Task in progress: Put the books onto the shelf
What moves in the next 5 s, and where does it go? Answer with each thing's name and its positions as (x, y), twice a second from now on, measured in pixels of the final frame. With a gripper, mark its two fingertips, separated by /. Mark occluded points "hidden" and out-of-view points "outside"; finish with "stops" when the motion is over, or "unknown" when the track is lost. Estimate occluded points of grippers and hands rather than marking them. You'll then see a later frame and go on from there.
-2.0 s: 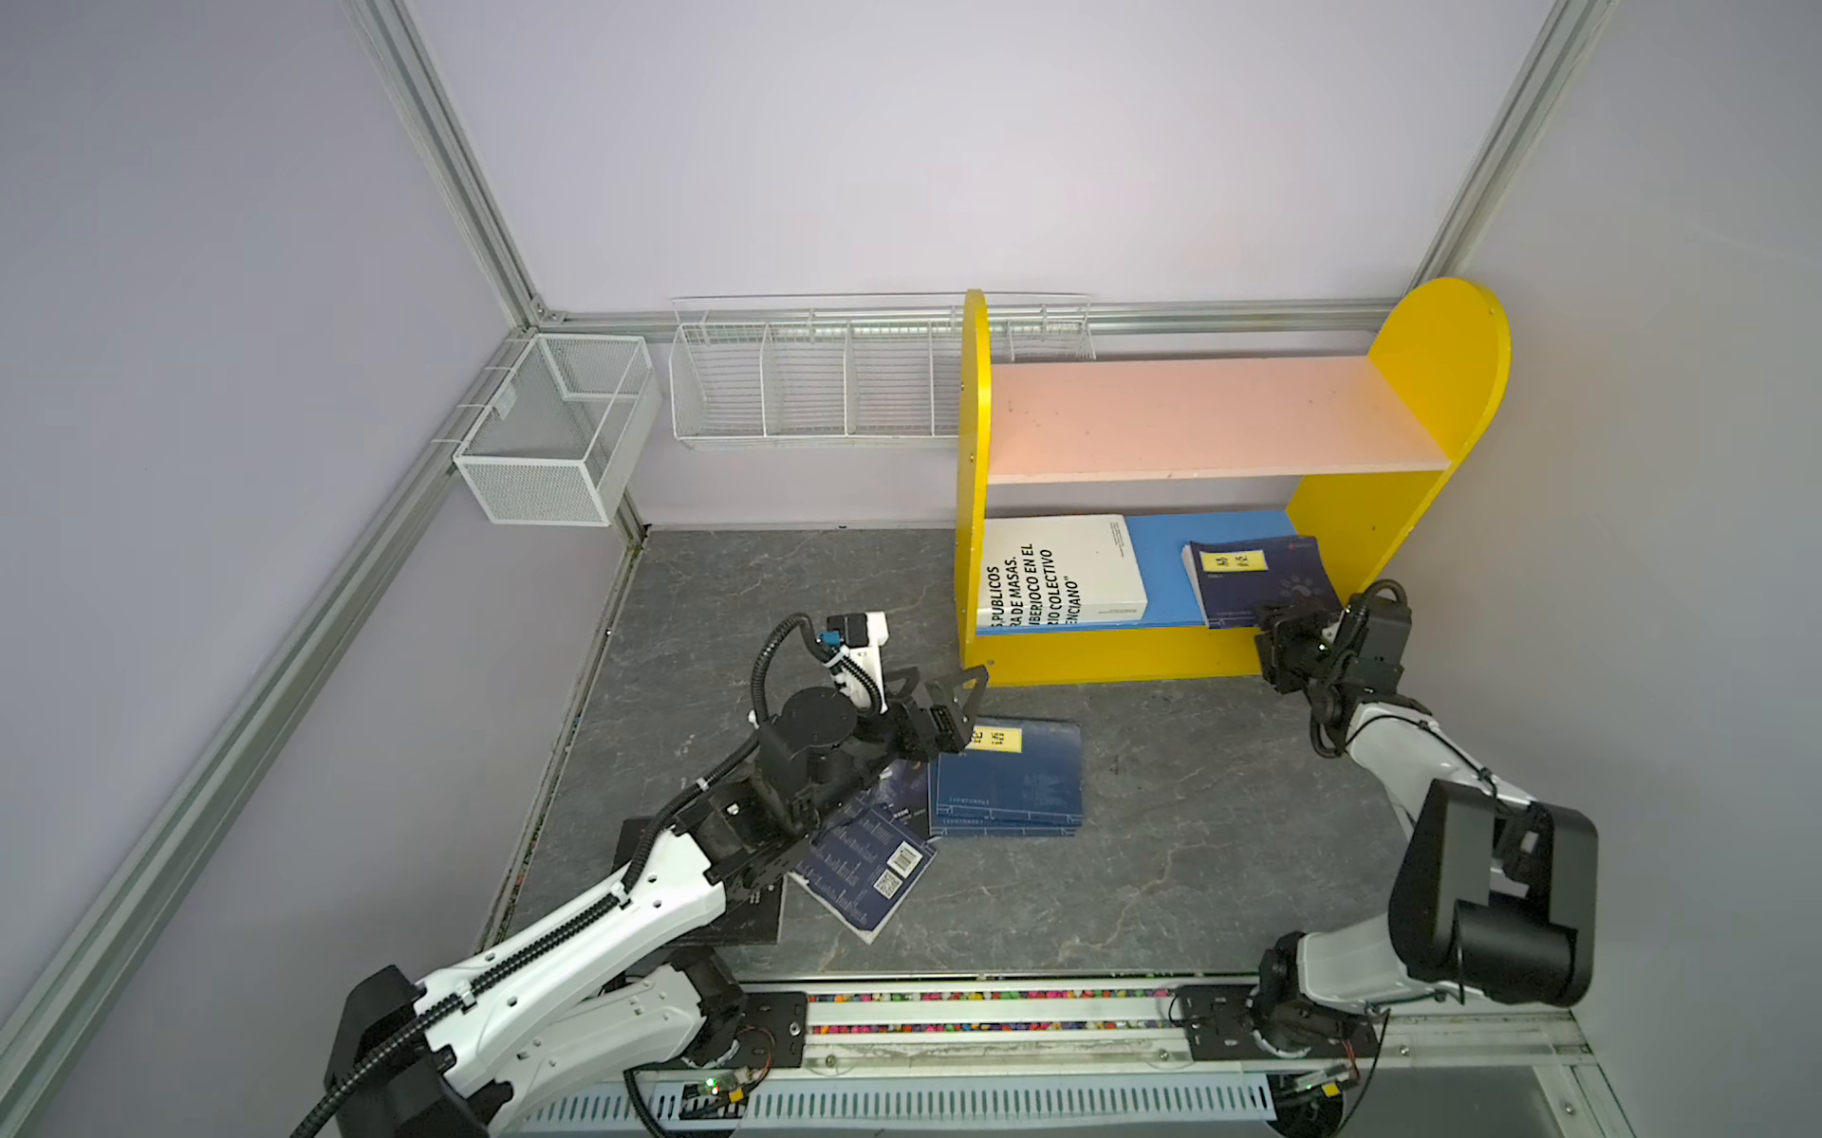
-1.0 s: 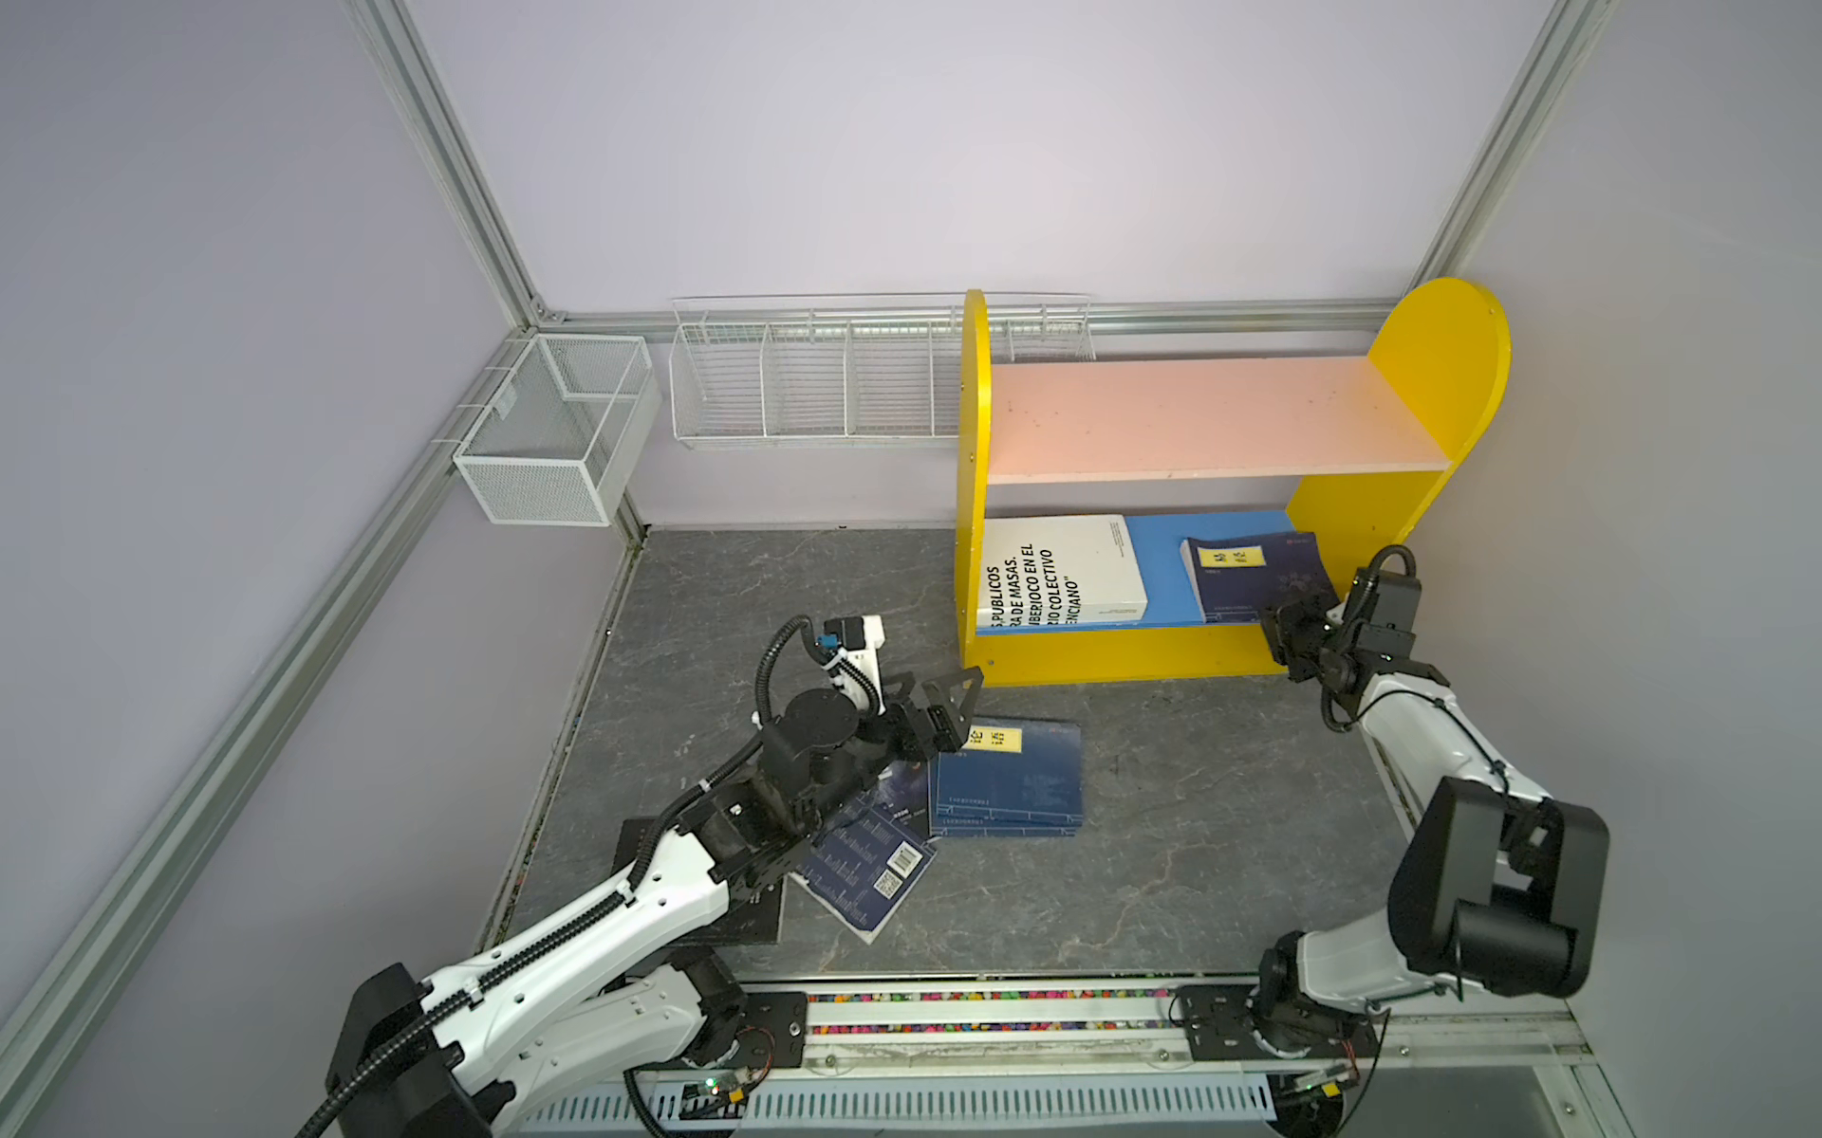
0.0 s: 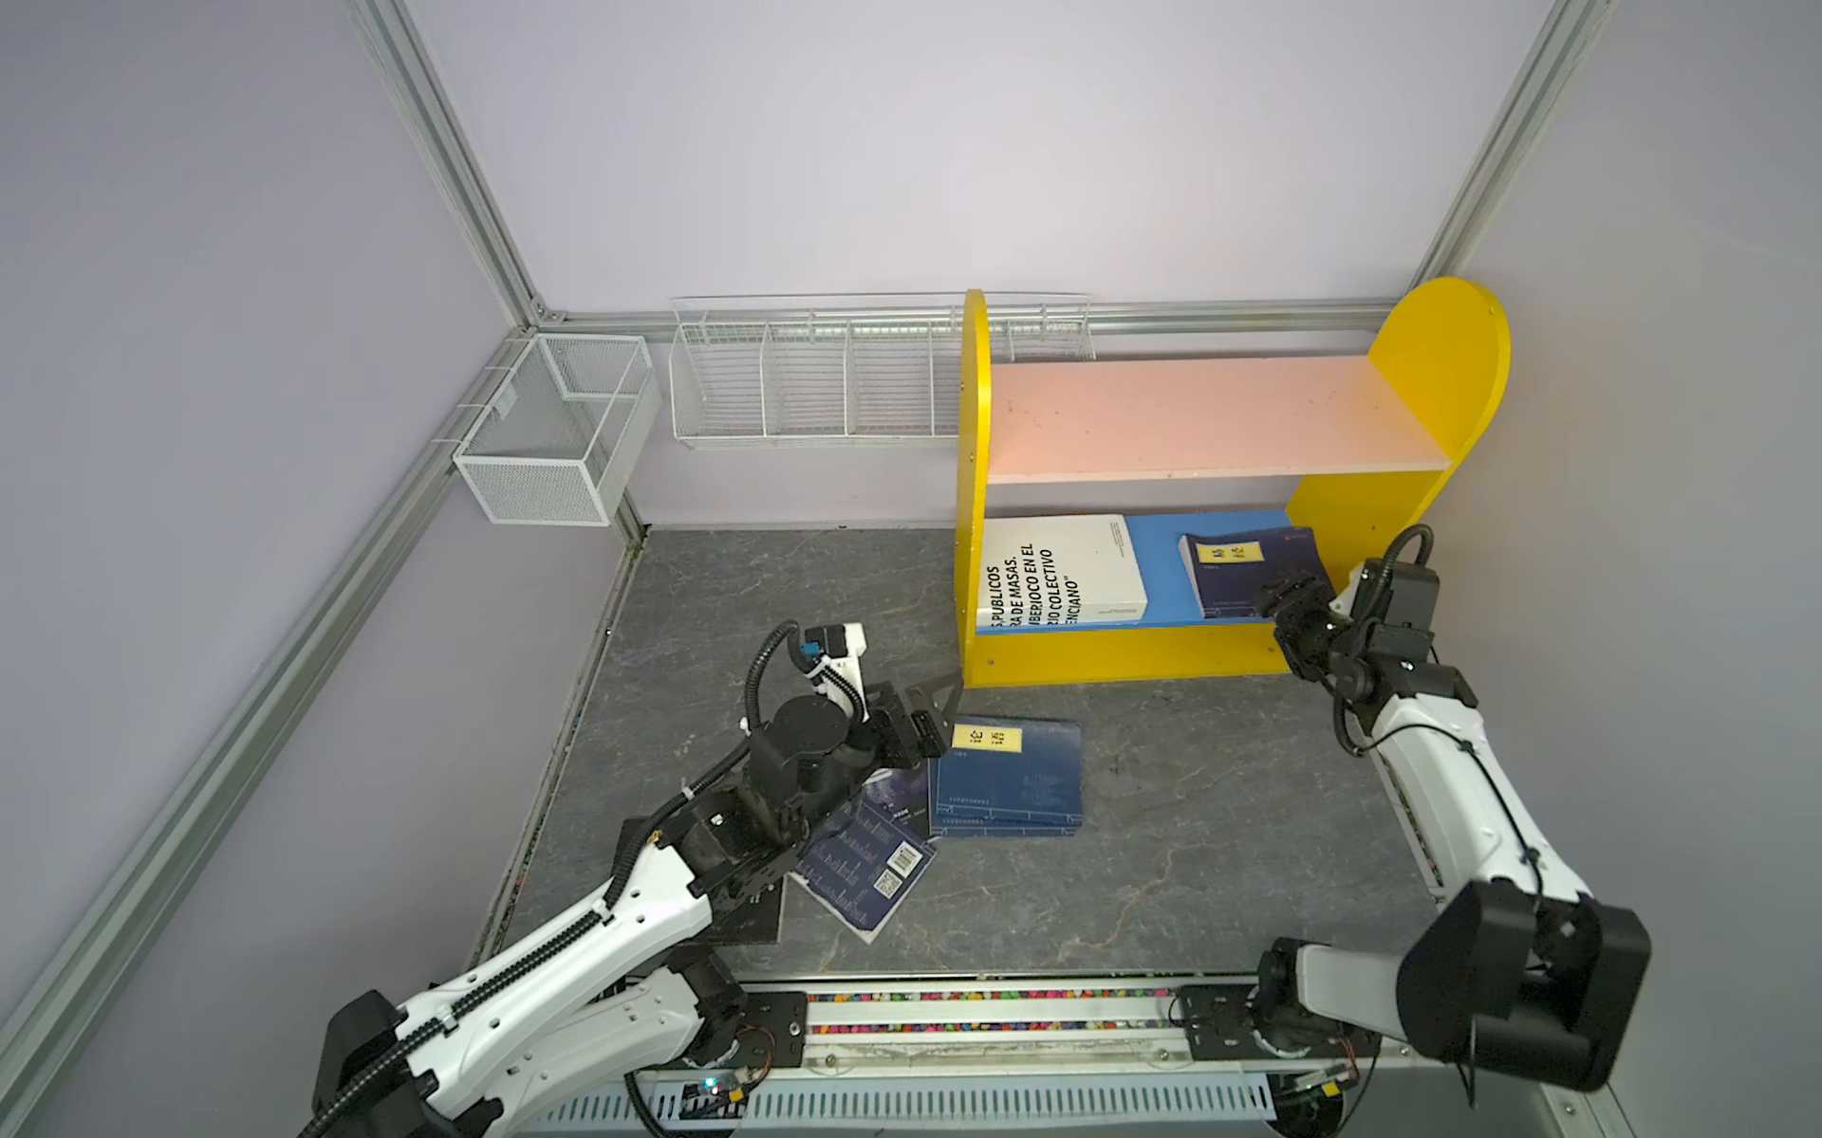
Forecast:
plain blue book with yellow label: (1008, 771) (1008, 771) (1007, 770) (1006, 769) (1006, 767) (1007, 764) (1027, 756) (1049, 752) (1053, 737) (1060, 690) (1067, 655)
left gripper: (959, 683)/(948, 731) (940, 740)/(931, 781) (955, 762)/(946, 798) (977, 775)/(969, 806) (996, 780)/(987, 810) (1008, 776)/(998, 806) (1022, 774)/(1011, 803) (1039, 772)/(1027, 798) (1012, 744)/(1008, 769) (1023, 703)/(1018, 720) (1034, 672)/(1028, 684)
right gripper: (1270, 592)/(1275, 620) (1113, 708)/(1128, 732) (1069, 739)/(1084, 762) (1052, 748)/(1065, 773) (1042, 755)/(1054, 780) (1042, 758)/(1056, 782) (1059, 764)/(1071, 782) (1078, 770)/(1085, 782) (1098, 753)/(1106, 766) (1113, 711)/(1123, 725) (1127, 676)/(1139, 692)

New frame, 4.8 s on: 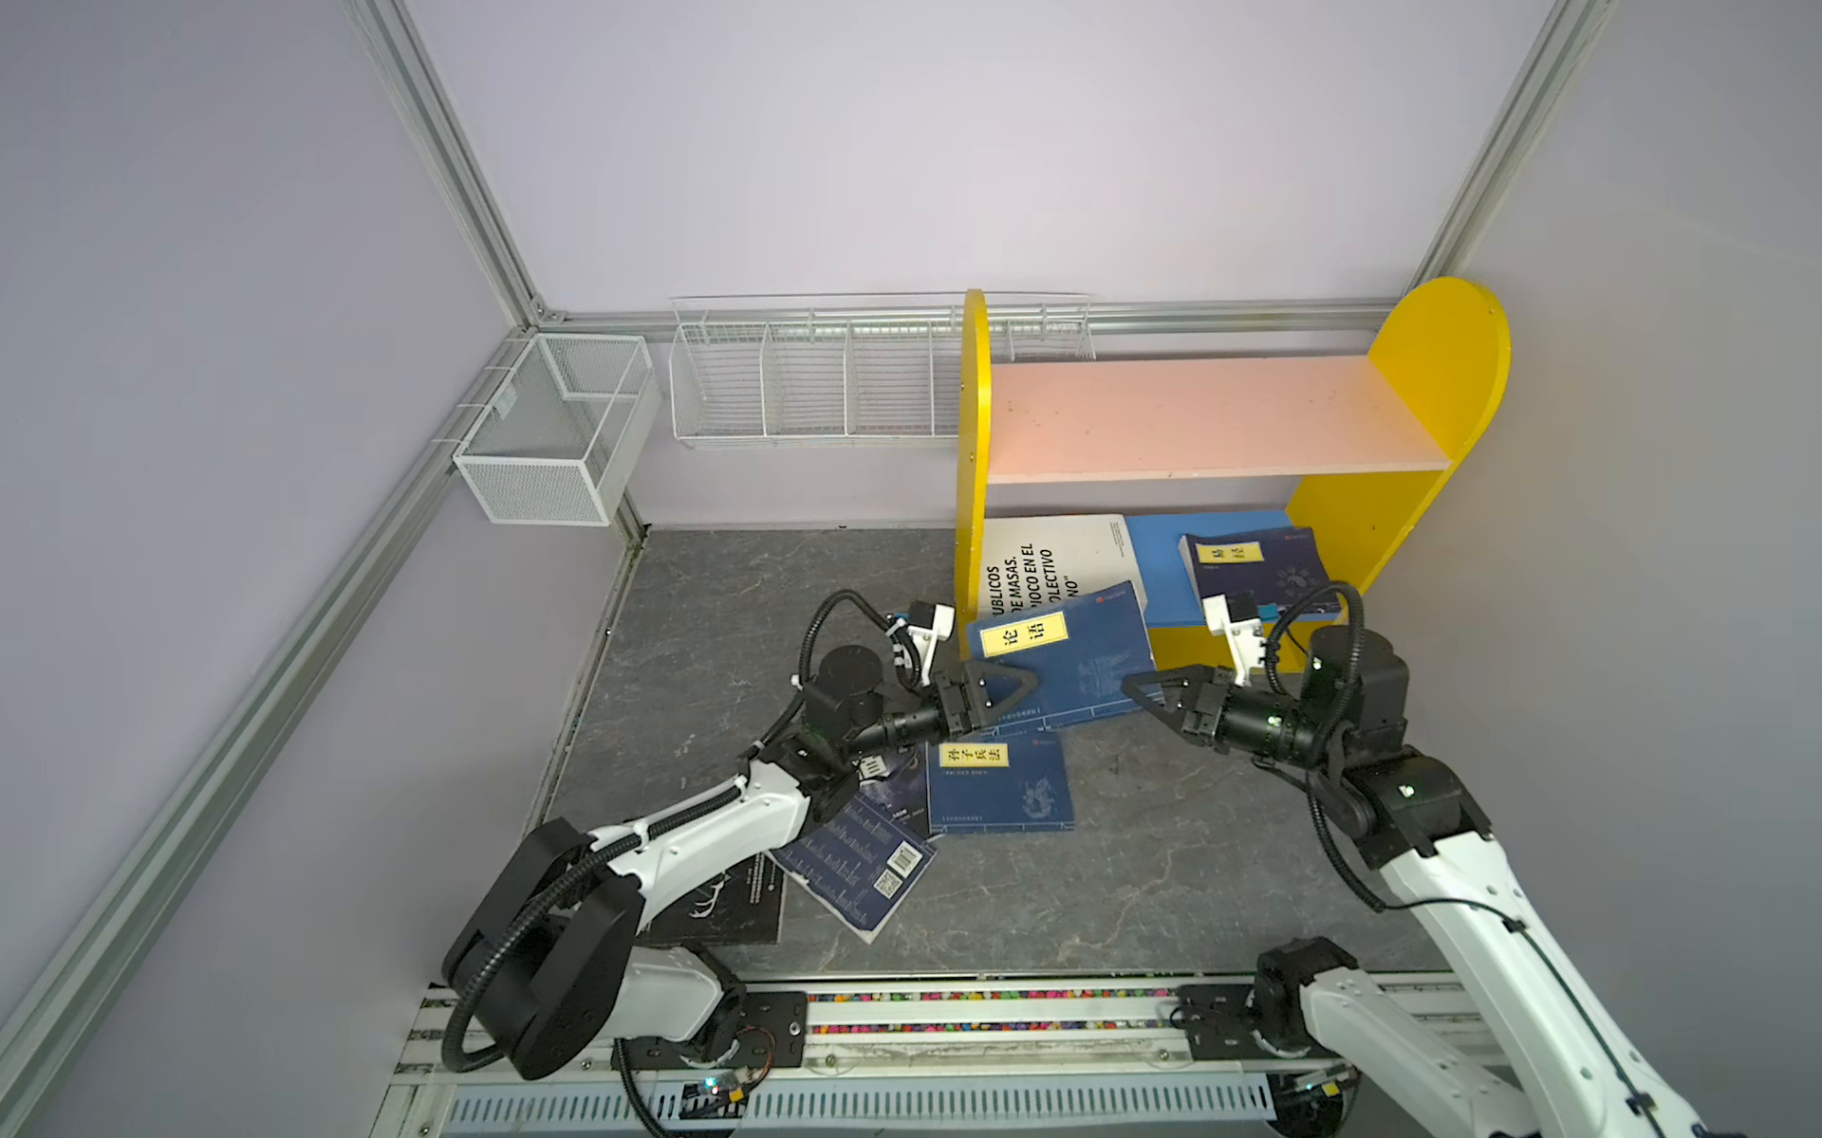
plain blue book with yellow label: (1065, 657) (1070, 652) (1081, 625) (1103, 591) (1125, 592) (1139, 595) (1146, 602) (1171, 609) (1231, 590) (1272, 561) (1285, 550)
left gripper: (1036, 677)/(1031, 688) (1031, 665)/(1025, 676) (1035, 636)/(1029, 647) (1055, 607)/(1049, 618) (1077, 608)/(1072, 620) (1093, 610)/(1088, 622) (1102, 617)/(1095, 633) (1085, 606)/(1075, 634) (1004, 632)/(992, 676) (934, 665)/(926, 716) (914, 657)/(913, 707)
right gripper: (1122, 683)/(1133, 697) (1136, 665)/(1149, 685) (1144, 665)/(1161, 693) (1150, 670)/(1170, 709) (1155, 645)/(1175, 688) (1147, 630)/(1164, 669) (1144, 632)/(1156, 657) (1167, 637)/(1174, 653) (1223, 617)/(1228, 632) (1260, 589)/(1265, 604) (1272, 576)/(1276, 592)

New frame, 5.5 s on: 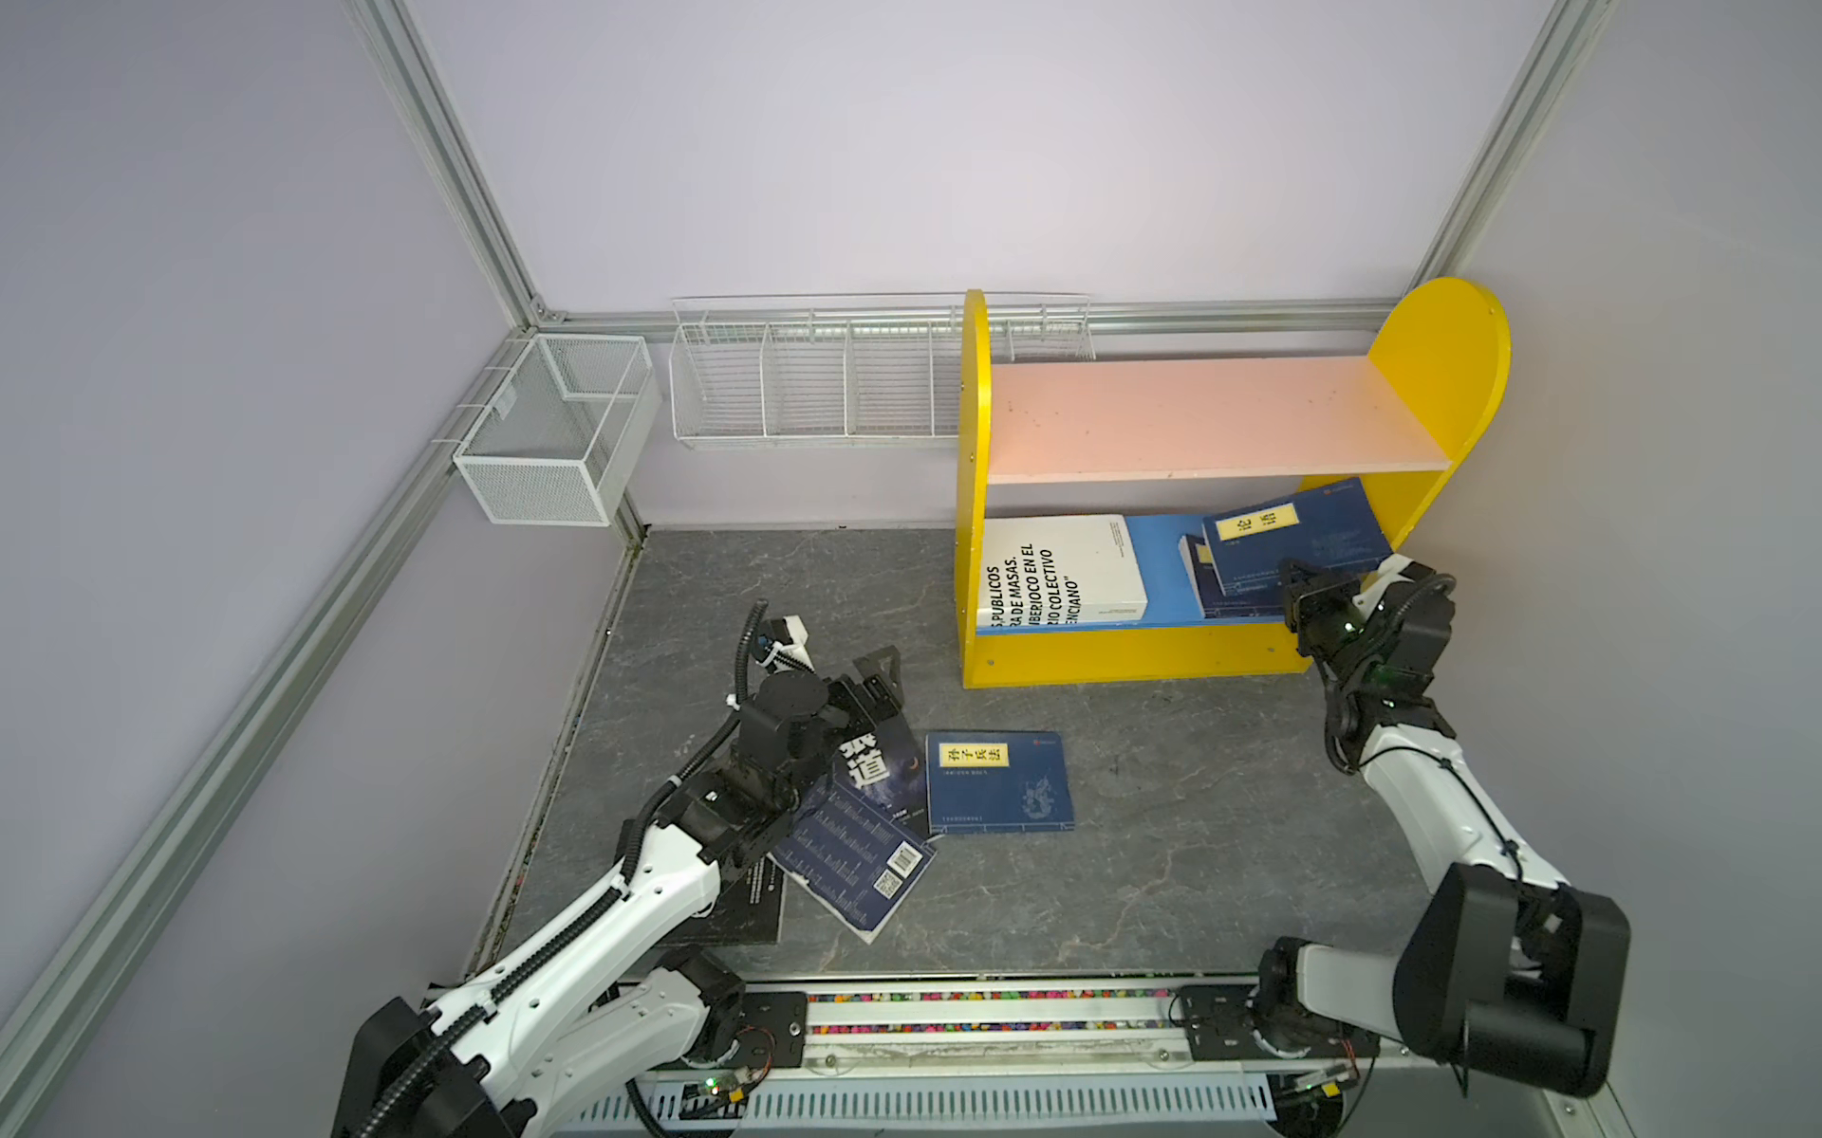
plain blue book with yellow label: (1298, 538) (1280, 533) (1264, 548) (1263, 559) stops
left gripper: (894, 649)/(900, 697) (895, 650)/(900, 697) (897, 653)/(900, 698) (897, 656)/(900, 702) (897, 659)/(900, 704) (897, 661)/(900, 707) (897, 663)/(900, 708) (896, 662)/(900, 708) (894, 662)/(900, 708) (905, 686)/(906, 729) (923, 707)/(921, 745)
right gripper: (1284, 563)/(1287, 580) (1270, 556)/(1274, 573) (1261, 568)/(1265, 583) (1268, 579)/(1271, 595) (1274, 582)/(1277, 603) (1281, 580)/(1284, 606) (1288, 575)/(1292, 606) (1281, 578)/(1287, 609) (1279, 575)/(1285, 607) (1233, 591)/(1250, 620) (1175, 632)/(1191, 659)

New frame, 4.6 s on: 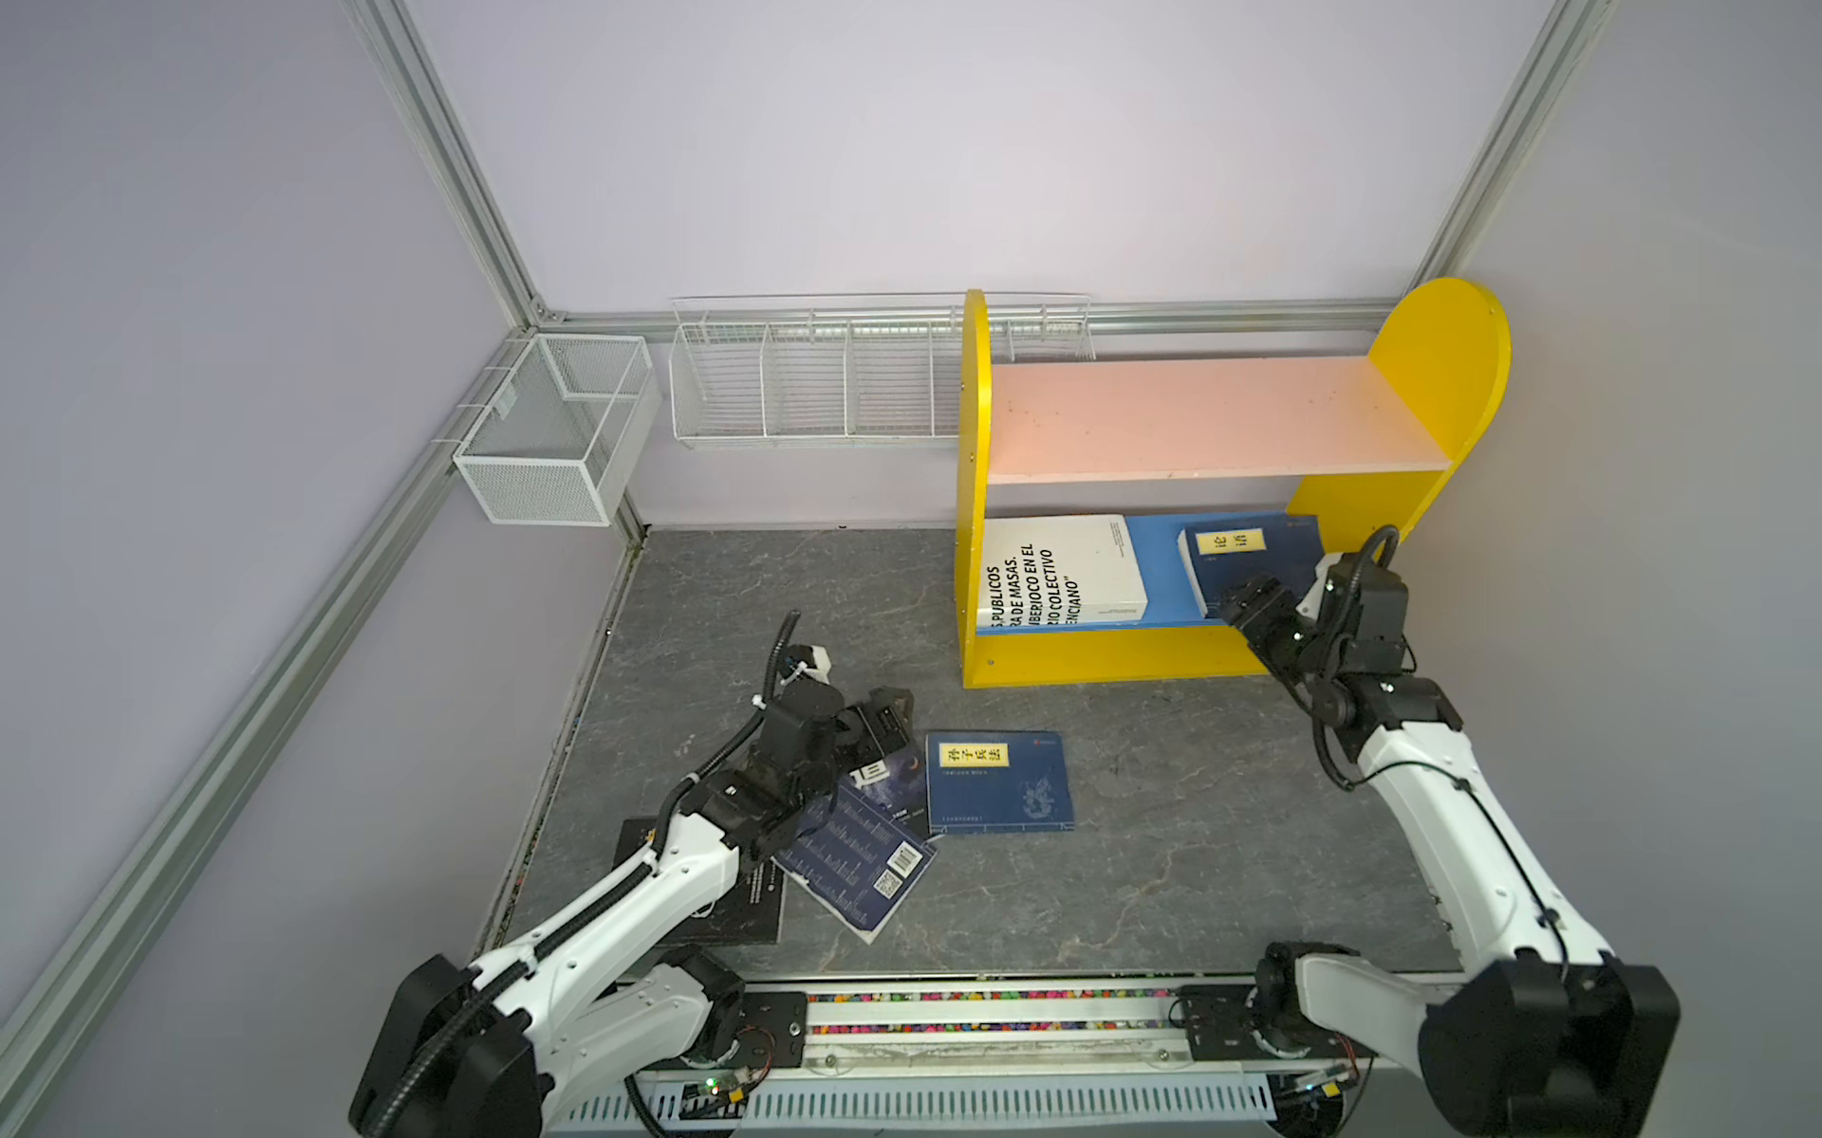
illustrated blue book with yellow label: (999, 782) (994, 780) (990, 777) (985, 774) (974, 768) (976, 768) (988, 706) (1045, 558) (1078, 520) stops
left gripper: (908, 691)/(908, 734) (927, 710)/(924, 748) (946, 729)/(940, 762) (965, 748)/(957, 777) (939, 748)/(934, 780) (939, 745)/(934, 774) (945, 691)/(939, 706) (974, 558)/(968, 569) (1000, 524)/(994, 536) (1011, 512)/(1005, 523) (1011, 509)/(1005, 521)
right gripper: (1221, 595)/(1241, 623) (1163, 641)/(1179, 668) (1106, 688)/(1116, 712) (1048, 734)/(1053, 757) (1031, 731)/(1042, 757) (1022, 734)/(1036, 757) (1090, 663)/(1110, 708) (1127, 674)/(1153, 717) (1123, 617)/(1148, 672) (1130, 583)/(1153, 643) (1119, 563)/(1139, 623)

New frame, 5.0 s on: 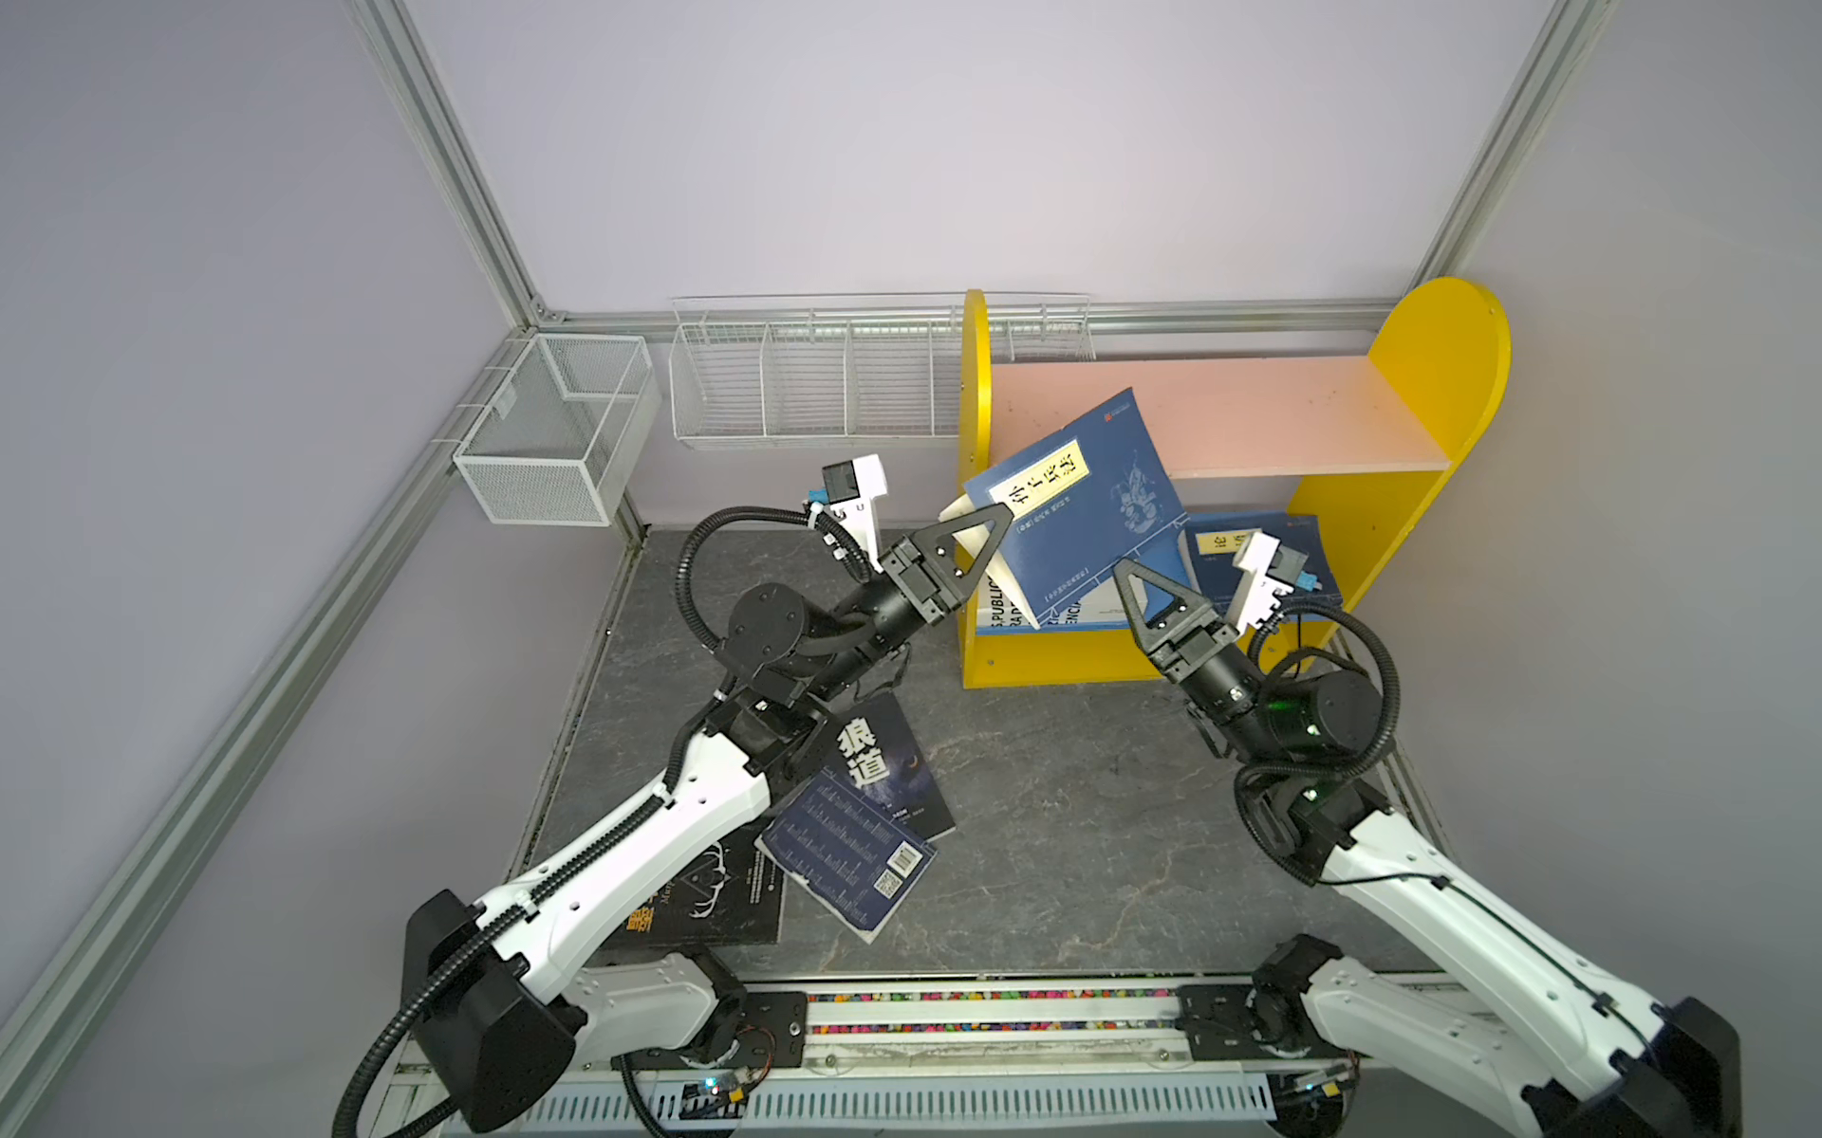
illustrated blue book with yellow label: (1073, 506) (1065, 498) (1082, 504) (1089, 504) (1099, 504) (1218, 563) (1254, 593) (1280, 565) (1286, 553) (1274, 559) (1267, 563)
left gripper: (1011, 509)/(1005, 521) (1011, 506)/(1005, 518) (1014, 509)/(1008, 521) (1016, 509)/(1010, 521) (1016, 507)/(1011, 525) (959, 538)/(951, 576) (979, 615)/(962, 666) (982, 633)/(964, 688) stops
right gripper: (1119, 563)/(1139, 623) (1107, 552)/(1127, 606) (1111, 549)/(1125, 588) (1120, 551)/(1129, 575) (1124, 556)/(1133, 572) (1232, 615)/(1238, 629) (1258, 631)/(1262, 645) (1291, 596)/(1293, 610) (1301, 581)/(1303, 595) (1290, 586)/(1293, 600) (1284, 589)/(1287, 605)

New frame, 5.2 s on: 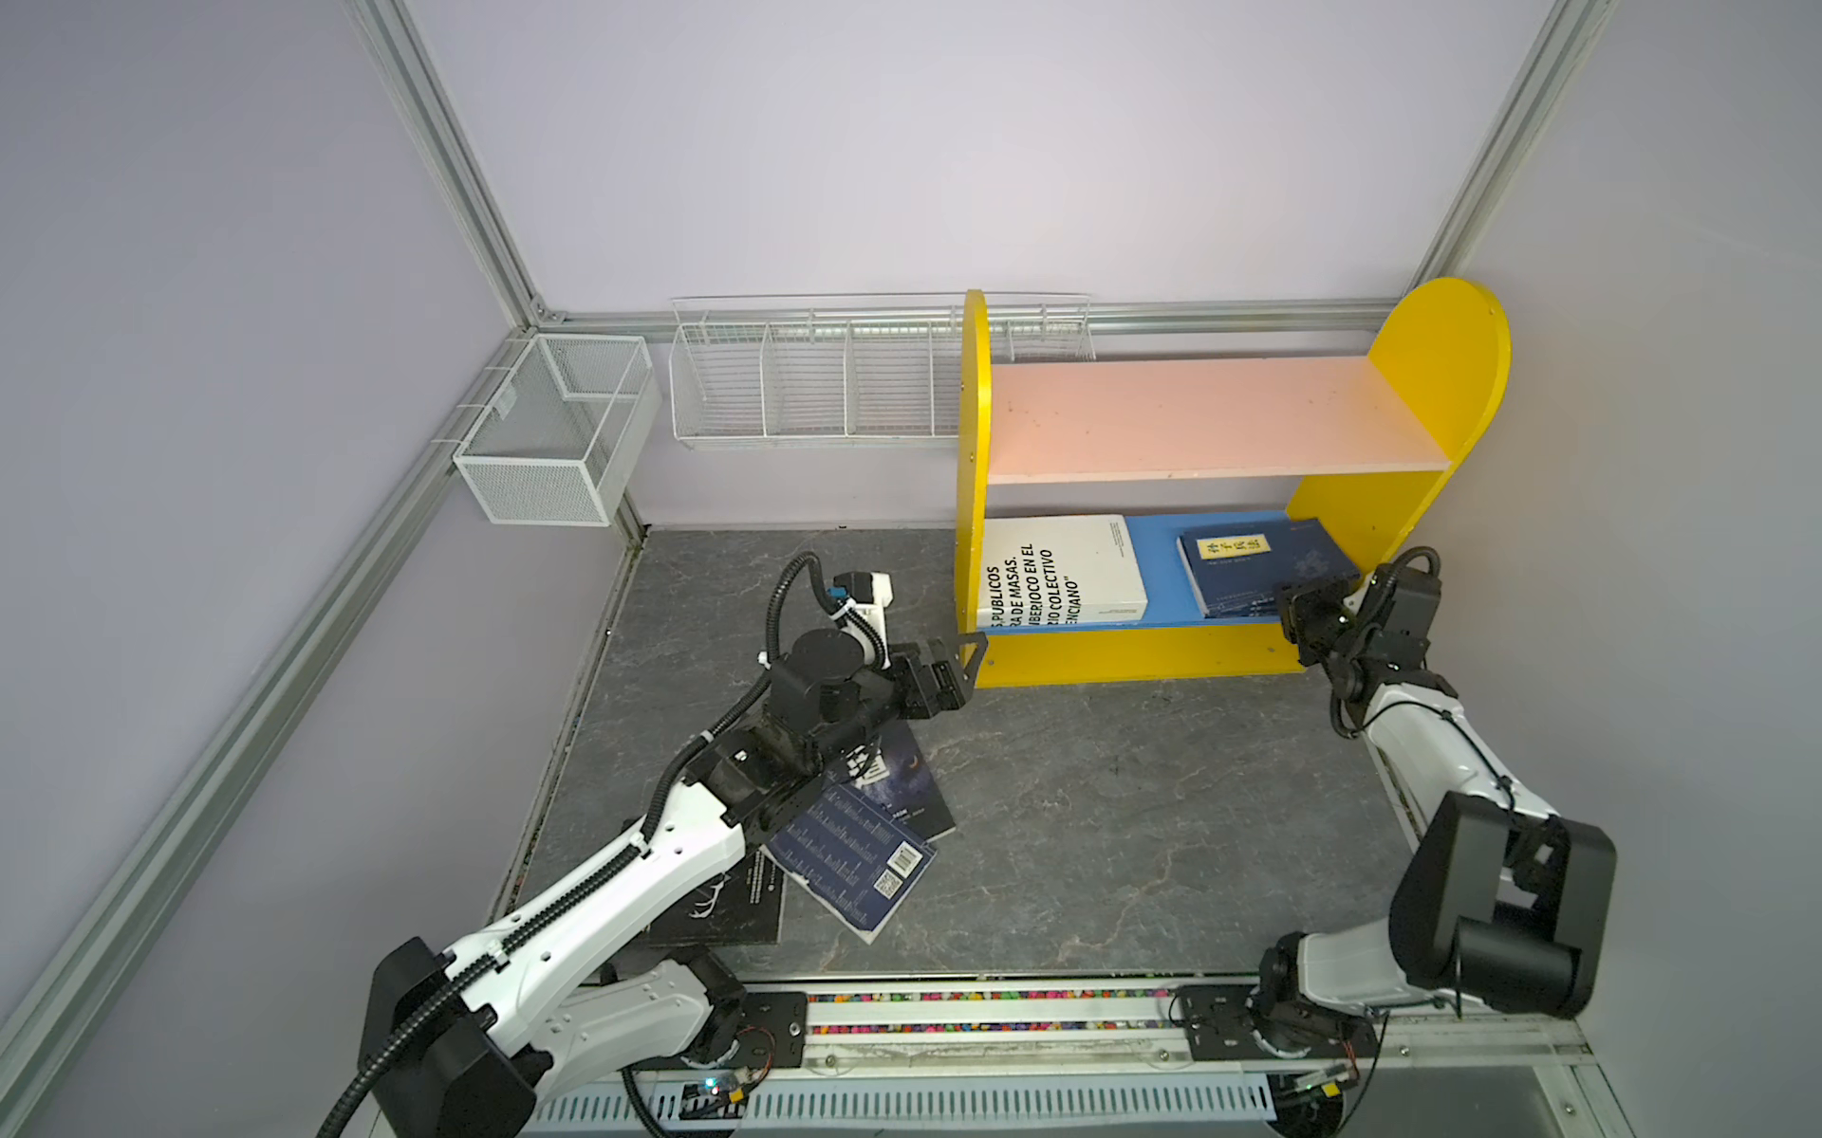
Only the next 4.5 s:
left gripper: (988, 637)/(968, 691) (988, 637)/(968, 691) (982, 634)/(965, 688) (976, 640)/(959, 694) (971, 640)/(957, 694) (963, 642)/(951, 695) (915, 672)/(912, 720) (844, 782)/(839, 816) (842, 836)/(828, 866) (856, 845)/(838, 873)
right gripper: (1284, 589)/(1287, 606) (1278, 589)/(1284, 615) (1290, 586)/(1290, 617) (1295, 589)/(1295, 623) (1295, 586)/(1295, 620) (1289, 588)/(1292, 620) (1262, 601)/(1268, 638) (1084, 691)/(1103, 726) (959, 754)/(981, 783) (897, 785)/(917, 808)

